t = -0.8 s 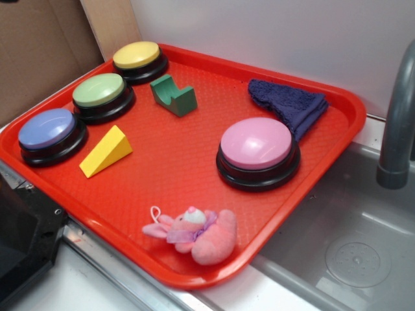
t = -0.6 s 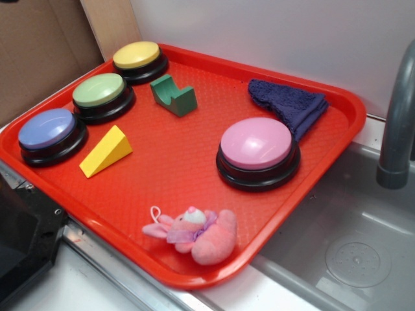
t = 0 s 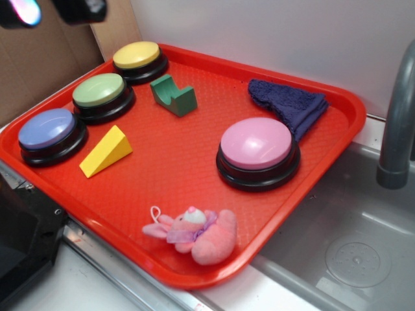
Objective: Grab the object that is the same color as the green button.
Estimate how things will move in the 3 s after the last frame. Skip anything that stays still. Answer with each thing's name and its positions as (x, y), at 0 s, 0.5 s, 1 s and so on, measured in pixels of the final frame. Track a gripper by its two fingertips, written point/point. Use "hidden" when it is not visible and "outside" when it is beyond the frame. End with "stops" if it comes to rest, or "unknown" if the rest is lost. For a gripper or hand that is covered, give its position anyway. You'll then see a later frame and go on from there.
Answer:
green arch block: (173, 96) (173, 96) (173, 96) (173, 96) (174, 95) (169, 73) (145, 33)
robot's right gripper: (33, 24)/(84, 19) (128, 69)/(179, 44) (164, 103)/(206, 78) (172, 121)/(211, 100) (178, 115)/(209, 98) (169, 94)/(206, 86) (130, 49)/(166, 48)

